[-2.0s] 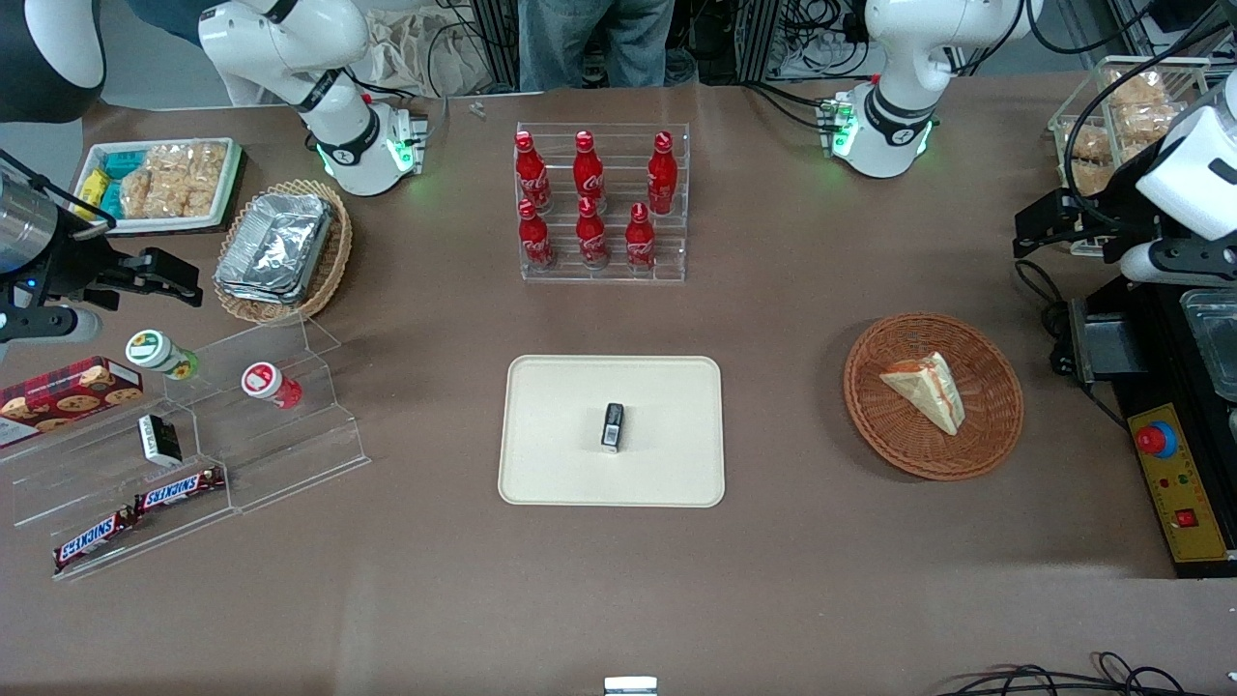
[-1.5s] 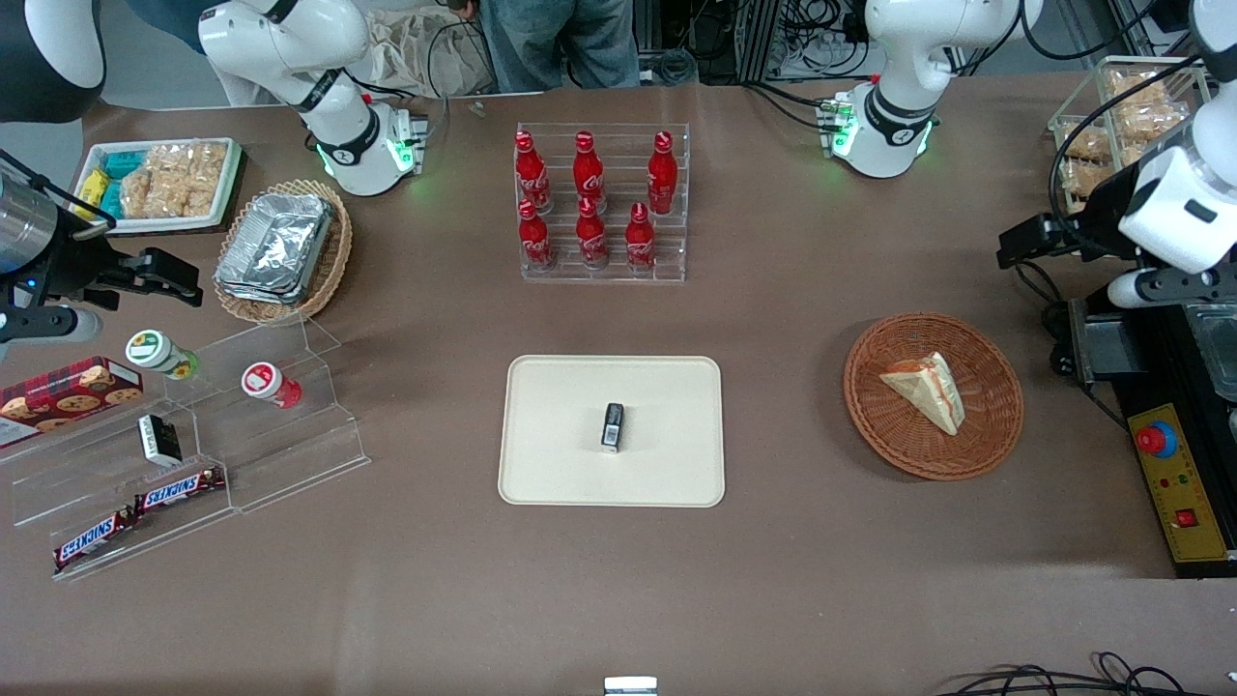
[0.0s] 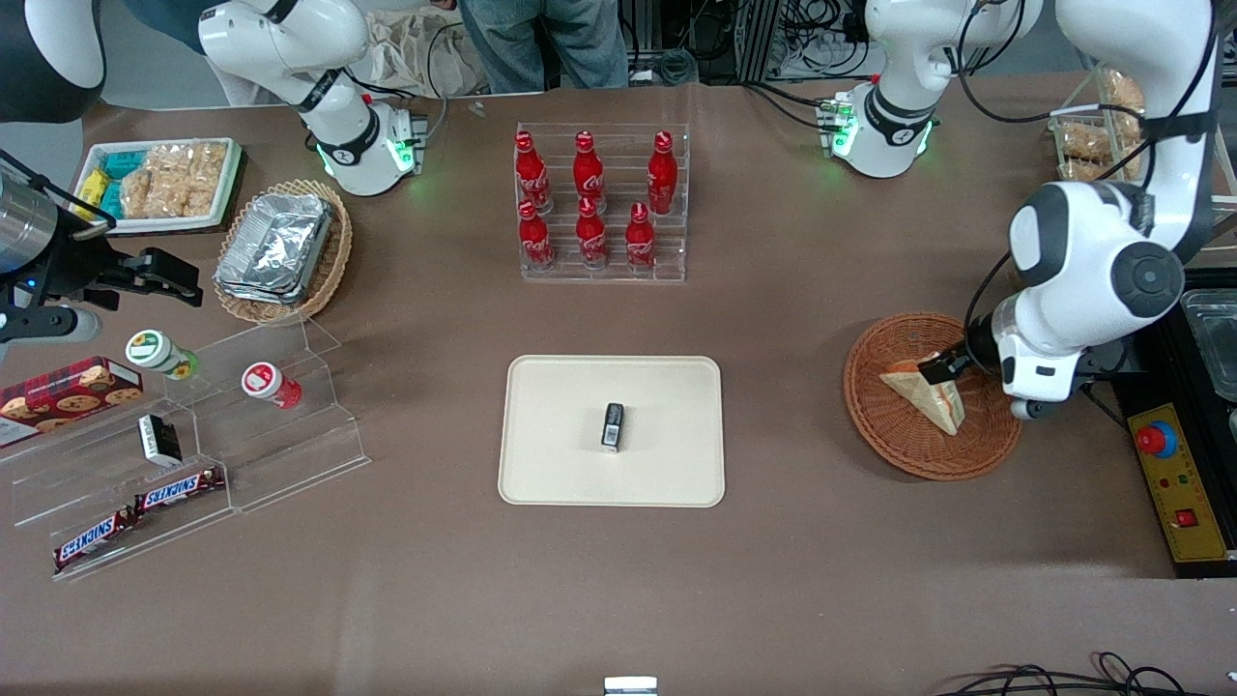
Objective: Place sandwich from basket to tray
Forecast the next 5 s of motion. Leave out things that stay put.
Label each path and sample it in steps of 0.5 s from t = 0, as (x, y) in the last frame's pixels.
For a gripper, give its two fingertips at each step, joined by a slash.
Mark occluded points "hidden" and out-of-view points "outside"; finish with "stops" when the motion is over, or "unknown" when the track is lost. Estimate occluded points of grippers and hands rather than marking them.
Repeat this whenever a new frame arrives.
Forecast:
wrapped triangular sandwich: (928, 389) (928, 389) (928, 389) (929, 378) (926, 363) (841, 363) (744, 385) (713, 403) (693, 416) stops
gripper: (931, 371)/(972, 337) (918, 389)/(951, 352) (913, 392)/(939, 361) (923, 380)/(932, 370) (920, 348)/(928, 341) (833, 347)/(843, 343) (728, 361)/(739, 361) (686, 375)/(697, 375) (692, 396)/(701, 396) stops

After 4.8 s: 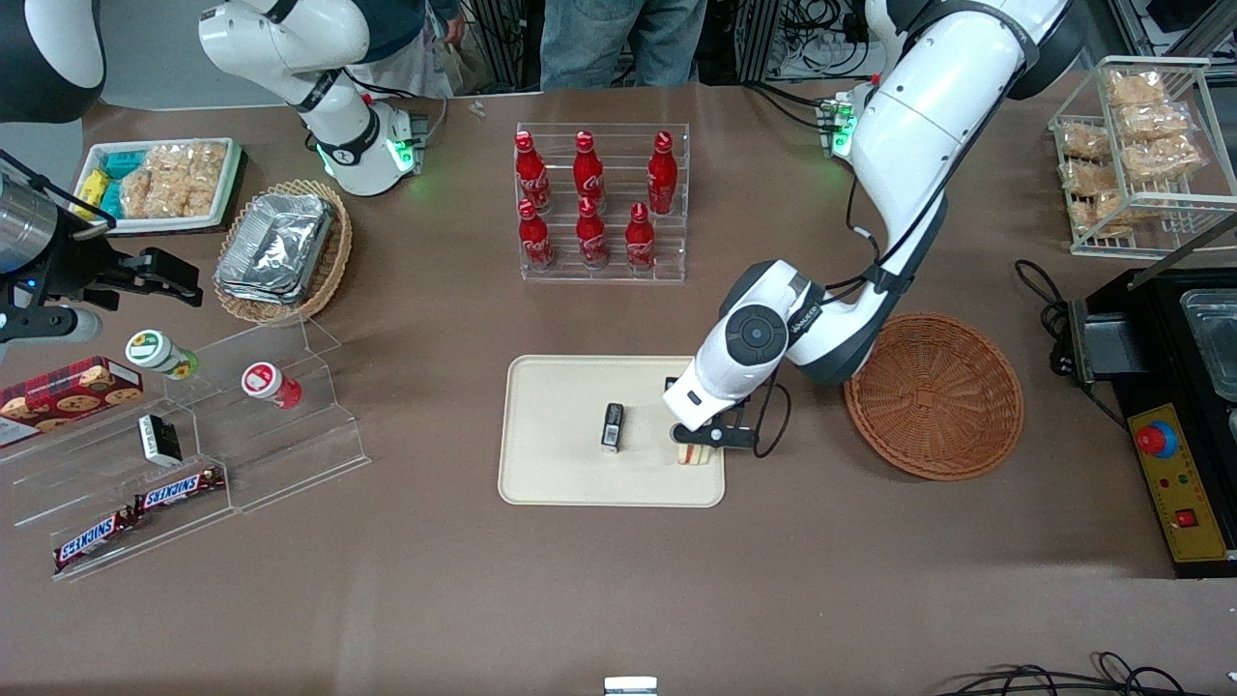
gripper: (690, 401)/(702, 402) (677, 401)/(715, 403) (669, 406)/(721, 408) (680, 425)/(740, 423) (737, 407)/(802, 402) (859, 351)/(932, 346) (984, 292)/(1060, 284) (1059, 253)/(1140, 244) (1016, 262)/(1101, 257) (979, 233)/(1065, 234) (987, 232)/(1074, 231)

